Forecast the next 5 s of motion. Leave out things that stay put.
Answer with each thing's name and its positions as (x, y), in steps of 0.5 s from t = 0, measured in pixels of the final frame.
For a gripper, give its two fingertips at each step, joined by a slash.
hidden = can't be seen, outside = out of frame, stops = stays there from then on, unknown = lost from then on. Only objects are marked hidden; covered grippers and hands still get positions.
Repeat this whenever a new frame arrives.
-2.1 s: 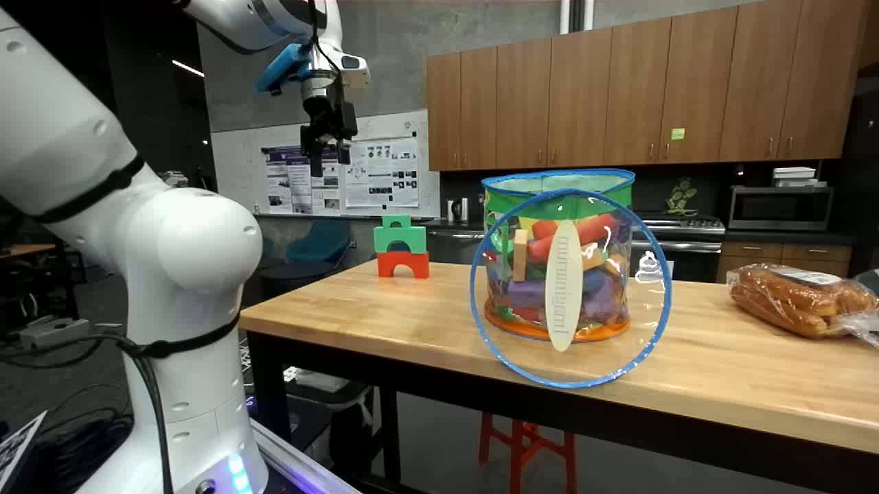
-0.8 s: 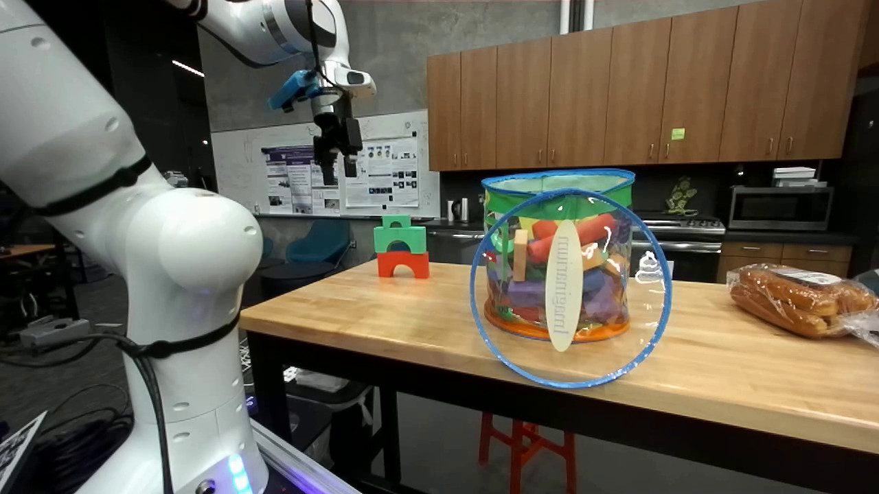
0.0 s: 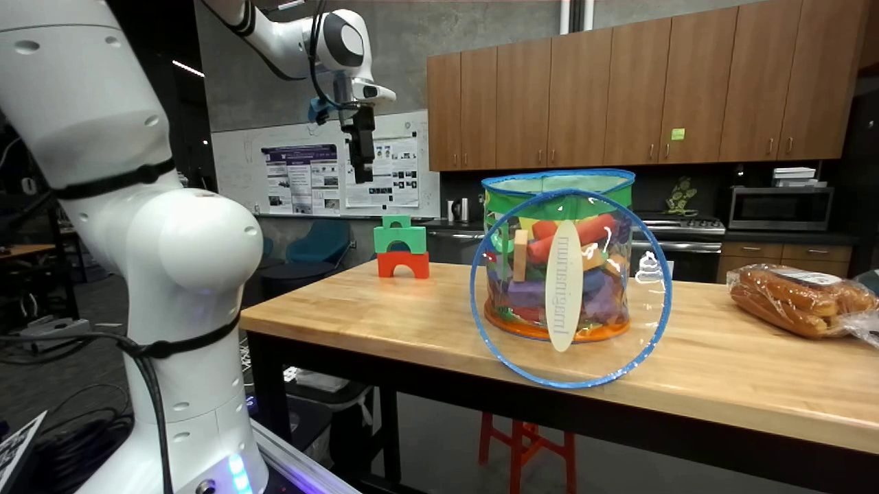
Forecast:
small green arch block: (396, 221) (396, 221) (396, 221) (396, 221) (396, 221) (396, 221) (396, 221) (398, 216) (407, 198) (413, 178) (425, 166)
gripper: (369, 183)/(361, 184) (374, 188)/(377, 187) (379, 188)/(384, 185) (387, 193)/(393, 190) (397, 203)/(405, 201) (396, 211)/(404, 211) (392, 220)/(397, 220) (395, 216)/(399, 216) (406, 196)/(410, 195) (411, 176)/(416, 176) (423, 164)/(430, 164)

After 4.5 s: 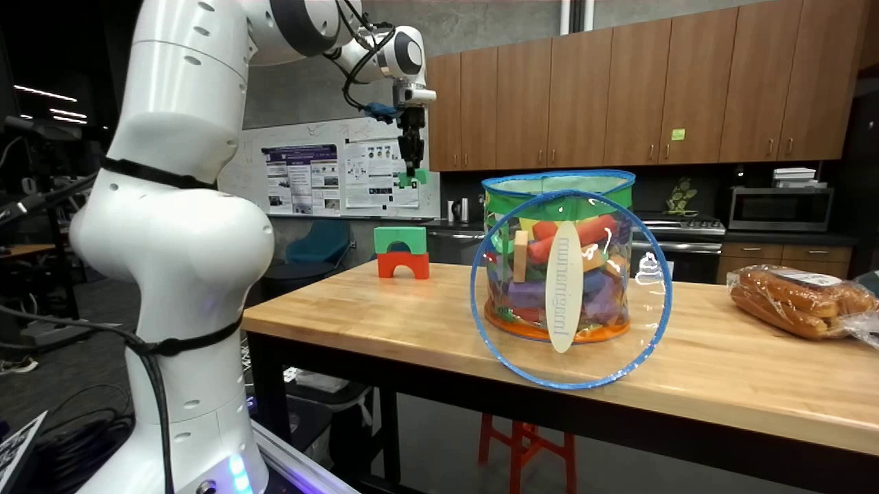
small green arch block: (412, 178) (424, 167) (437, 155) (457, 148) (478, 142) (495, 139) (506, 144) (517, 149) (517, 187) (506, 245) (505, 247)
gripper: (411, 177)/(416, 177) (422, 165)/(429, 165) (430, 155)/(441, 155) (443, 147)/(456, 147) (468, 139)/(483, 137) (488, 141)/(503, 140) (503, 142)/(519, 141) (512, 150)/(527, 150) (511, 154)/(528, 155) (505, 146)/(538, 149) (498, 134)/(529, 137)

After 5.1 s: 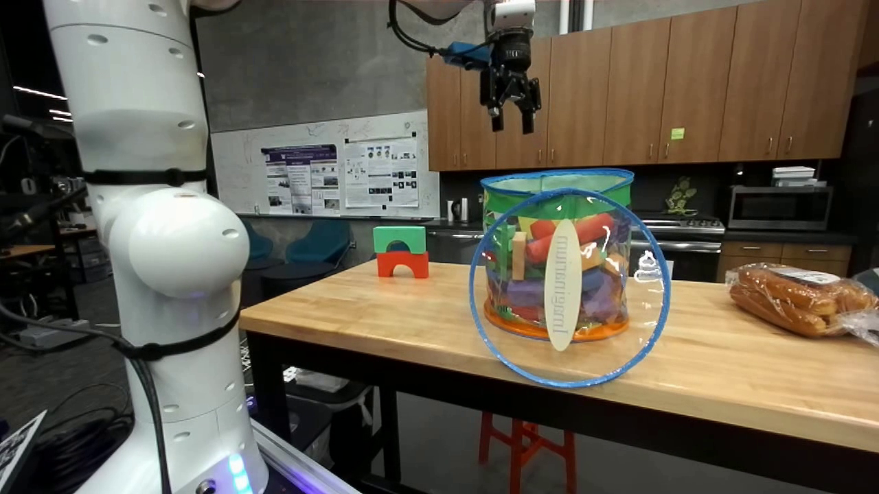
large green arch block: (400, 240) (400, 240) (400, 240) (400, 240) (400, 240) (400, 240) (400, 240) (400, 240) (400, 239) (397, 222) (394, 208)
gripper: (499, 133)/(527, 135) (437, 146)/(454, 144) (421, 165)/(435, 163) (410, 185)/(421, 182) (403, 198)/(413, 196) (404, 213)/(414, 209) (406, 224)/(414, 219) (402, 235)/(410, 231) (398, 238)/(402, 237) (396, 219)/(400, 219) (390, 208)/(394, 207)

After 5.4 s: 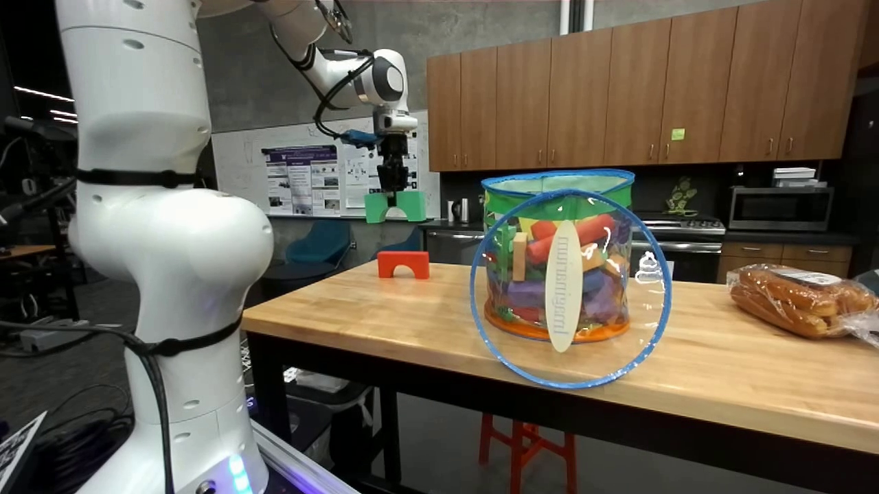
large green arch block: (396, 206) (413, 187) (434, 162) (455, 141) (481, 131) (505, 134) (517, 141) (525, 152) (534, 201) (539, 207) (544, 213)
gripper: (393, 207)/(398, 206) (411, 191)/(420, 189) (427, 167)/(438, 165) (446, 142)/(459, 141) (472, 135)/(487, 134) (496, 139)/(512, 138) (508, 147)/(525, 147) (512, 147)/(529, 148) (508, 143)/(534, 146) (496, 126)/(533, 130) (470, 121)/(497, 124)

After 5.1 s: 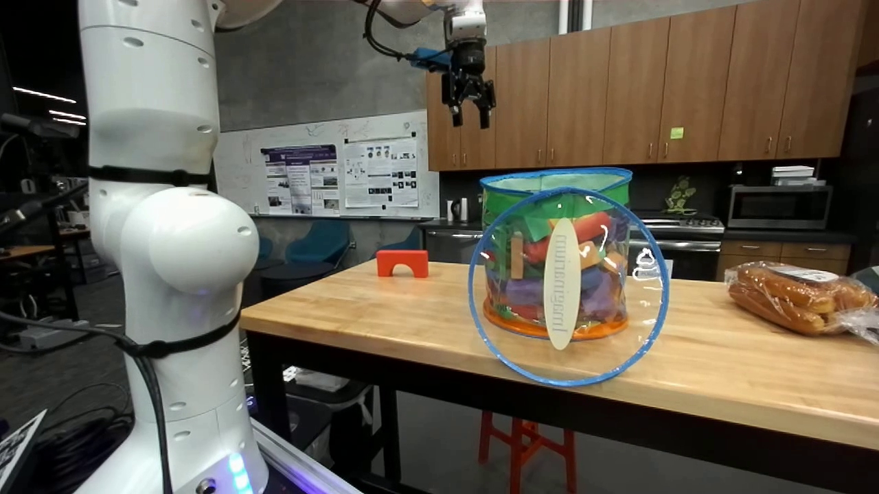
red arch block: (402, 263) (402, 263) (402, 263) (402, 263) (402, 263) (402, 263) (402, 263) (402, 263) (406, 255) (415, 233) (430, 206)
gripper: (460, 128)/(484, 130) (423, 163)/(440, 161) (405, 190)/(421, 187) (393, 213)/(406, 211) (394, 226)/(403, 224) (396, 235)/(403, 232) (396, 250)/(402, 246) (395, 260)/(400, 257) (399, 252)/(401, 251) (407, 226)/(411, 225) (420, 199)/(425, 198)

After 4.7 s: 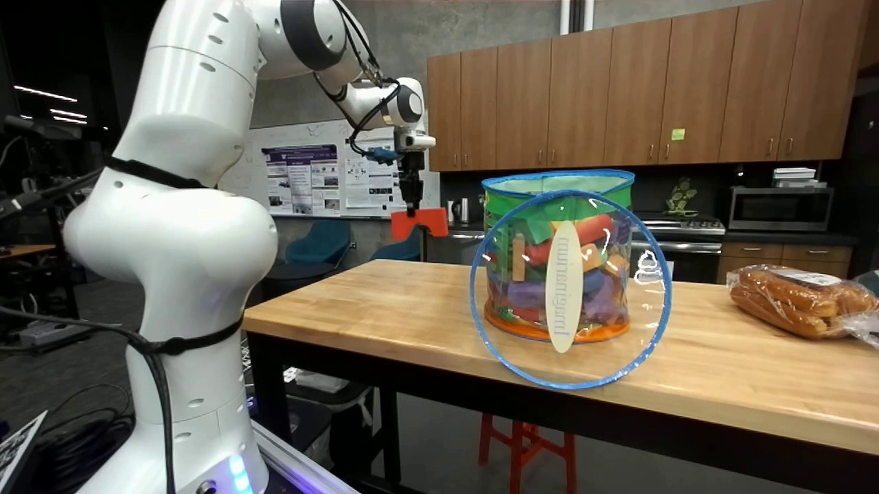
red arch block: (419, 224) (435, 198) (452, 181) (473, 173) (488, 147) (503, 142) (509, 151) (511, 156) (512, 161) (511, 170) (511, 178)
gripper: (411, 217)/(415, 216) (426, 191)/(431, 190) (438, 176)/(447, 175) (461, 169)/(472, 167) (474, 144)/(486, 140) (488, 137)/(502, 133) (496, 148)/(511, 144) (493, 152)/(510, 150) (500, 143)/(518, 140) (501, 157)/(518, 156) (495, 175)/(513, 175)

